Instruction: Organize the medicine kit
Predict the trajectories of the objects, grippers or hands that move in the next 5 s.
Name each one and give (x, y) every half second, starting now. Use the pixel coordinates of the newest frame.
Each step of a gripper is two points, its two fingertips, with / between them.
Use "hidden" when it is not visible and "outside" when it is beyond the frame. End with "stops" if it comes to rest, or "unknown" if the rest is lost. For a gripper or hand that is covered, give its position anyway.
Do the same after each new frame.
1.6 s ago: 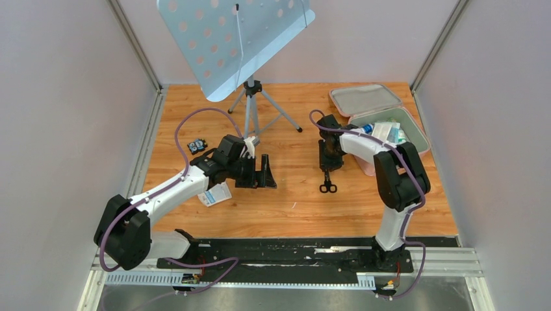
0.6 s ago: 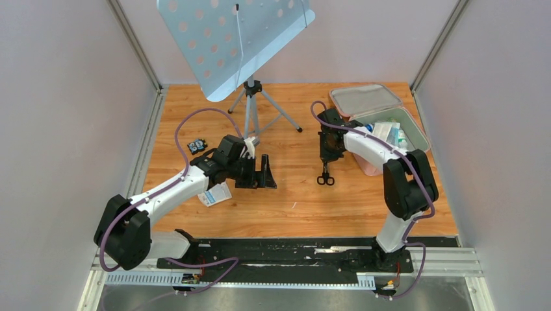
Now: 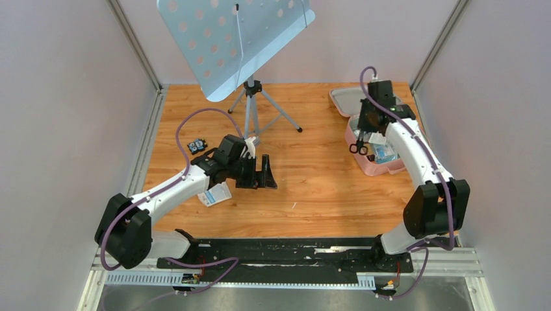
black scissors: (359, 143) (369, 148) (375, 151) (375, 151) hidden hidden hidden hidden hidden hidden hidden
white and blue packet: (214, 192) (214, 192) (214, 192) (214, 192) (215, 192) (217, 190) (219, 186) (224, 175) (245, 175) (263, 183) (267, 183)
robot's left gripper: (258, 187)/(276, 187) (258, 186)/(276, 186) (254, 185)/(274, 185) (227, 179)/(248, 174) (197, 199)/(214, 185) (203, 207)/(213, 195) (209, 198)/(210, 197) (216, 179)/(216, 179) (231, 178)/(231, 178) (250, 183)/(250, 183) (251, 182)/(251, 182)
robot's right gripper: (364, 127)/(365, 127) (388, 116)/(389, 116) (379, 123)/(394, 125) (332, 129)/(346, 129) (312, 161)/(325, 161) (312, 163)/(326, 163) (311, 163)/(325, 162) (298, 162)/(311, 162) (282, 167)/(291, 164) (275, 171)/(281, 169) (276, 177)/(276, 176)

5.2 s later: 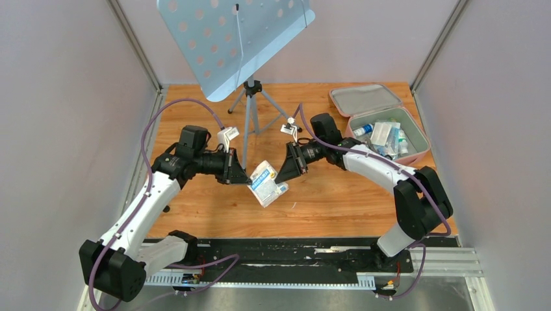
white and blue packet: (267, 183) (269, 182) (342, 133) (390, 134) (390, 146) (387, 149) stops
robot's left gripper: (251, 182)/(251, 182) (247, 180)/(257, 182) (243, 180)/(258, 182) (243, 181)/(258, 182) (225, 175)/(243, 170) (203, 176)/(221, 166) (217, 170)/(230, 165) (224, 170)/(236, 166) (224, 170)/(236, 167) (224, 177)/(235, 174) (228, 176)/(232, 174)
robot's right gripper: (275, 181)/(276, 180) (275, 180)/(275, 180) (348, 137)/(349, 137) (400, 136)/(401, 137) (402, 125)/(413, 141) (383, 116)/(399, 130) (379, 118)/(394, 132) (377, 120)/(393, 133) (375, 120)/(391, 133) stops

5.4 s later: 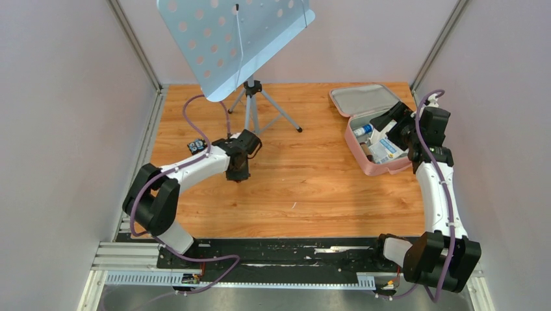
small round copper-red tin: (237, 180) (264, 182) (290, 184) (296, 185) (296, 185) hidden hidden hidden hidden hidden hidden
robot's left gripper: (235, 179)/(241, 179) (288, 181)/(293, 182) (290, 182)/(304, 187) (269, 168)/(287, 172) (220, 183)/(238, 180) (221, 186)/(239, 182) (222, 186)/(240, 182) (222, 186)/(240, 182) (222, 186)/(240, 182) (222, 186)/(240, 182) (222, 180)/(242, 176)
robot's right gripper: (372, 120)/(388, 133) (366, 138)/(383, 150) (357, 158)/(374, 169) (336, 169)/(354, 176) (298, 183)/(316, 182) (291, 184)/(300, 183) (292, 184)/(298, 182) (296, 176)/(301, 175) (331, 141)/(337, 142) (372, 128)/(386, 132) (367, 122)/(393, 132)

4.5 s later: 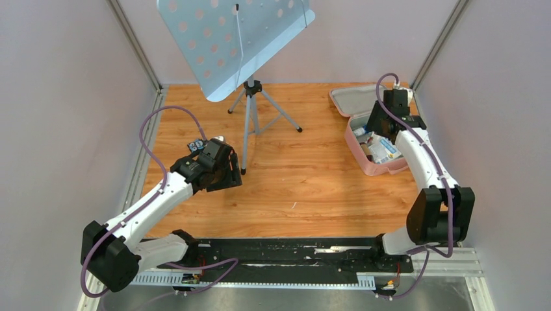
white and blue packet: (387, 149) (387, 149) (387, 149) hidden hidden (379, 155) (372, 159) (355, 169) (342, 176) (337, 179) (337, 179)
pink medicine case: (380, 130) (380, 130) (380, 130) (380, 130) (380, 130) (378, 131) (373, 136) (359, 144) (344, 150) (337, 154) (337, 154)
robot's left gripper: (222, 186)/(240, 182) (222, 179)/(242, 176) (219, 163)/(241, 163) (218, 163)/(239, 163) (235, 163)/(257, 166) (237, 162)/(258, 166) (236, 162)/(257, 166) (236, 162)/(257, 166) (234, 163)/(256, 167) (234, 163)/(256, 167) (238, 169)/(259, 172)
robot's right gripper: (372, 128)/(387, 133) (367, 122)/(393, 132) (365, 145)/(390, 156) (363, 153)/(388, 164) (362, 149)/(387, 160) (352, 137)/(374, 144) (344, 149)/(359, 154) (318, 165)/(327, 165) (314, 174)/(315, 174) (302, 179)/(317, 178) (318, 139)/(341, 141)

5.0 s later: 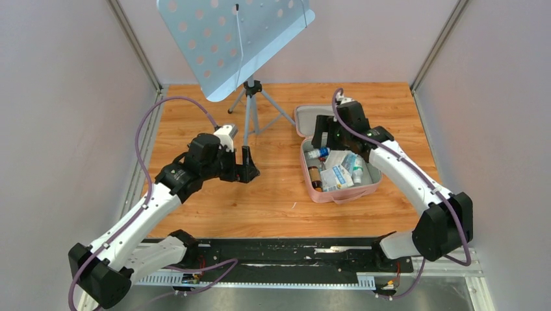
white and blue packet: (337, 179) (337, 179) (337, 179) (336, 179) (336, 180) (334, 183) (329, 192) (329, 192) (329, 192) hidden hidden
pink medicine case: (337, 154) (337, 154) (337, 154) (338, 152) (339, 149) (339, 148) (336, 150) (336, 153) (336, 167) (335, 179) (335, 181)
robot's left gripper: (238, 169)/(259, 172) (243, 167)/(264, 170) (244, 167)/(265, 169) (245, 167)/(266, 170) (246, 168)/(266, 171) (247, 169)/(267, 171) (252, 167)/(271, 168) (264, 160)/(283, 163) (269, 148)/(287, 152) (271, 151)/(289, 155) (287, 158)/(305, 163)
robot's right gripper: (314, 142)/(337, 143) (357, 116)/(378, 123) (353, 106)/(370, 114) (352, 116)/(360, 125) (356, 117)/(357, 118) (361, 113)/(362, 114) (359, 122)/(362, 122) (359, 128)/(363, 126) (360, 132)/(370, 125) (361, 153)/(389, 139) (366, 148)/(387, 156)

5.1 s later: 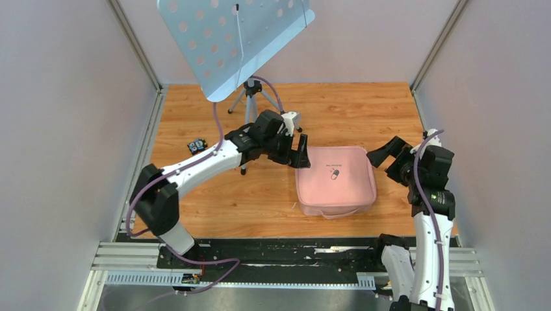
pink medicine case: (335, 181) (335, 181) (335, 181) (336, 181) (337, 179) (337, 175) (338, 169) (339, 167) (337, 169) (333, 169) (327, 169)
robot's left gripper: (289, 159)/(308, 164) (298, 150)/(317, 156) (296, 161)/(316, 169) (290, 188)/(306, 197) (290, 200)/(303, 208) (281, 183)/(294, 190) (283, 161)/(297, 167) (283, 180)/(298, 185) (285, 177)/(300, 182) (285, 152)/(300, 158) (282, 142)/(298, 148)
robot's right gripper: (368, 153)/(389, 166) (367, 177)/(379, 201) (370, 177)/(382, 201) (369, 163)/(381, 176) (369, 163)/(372, 165) (372, 171)/(373, 172) (363, 175)/(371, 186) (371, 145)/(380, 156) (363, 150)/(372, 162) (352, 174)/(360, 185) (334, 186)/(342, 194)

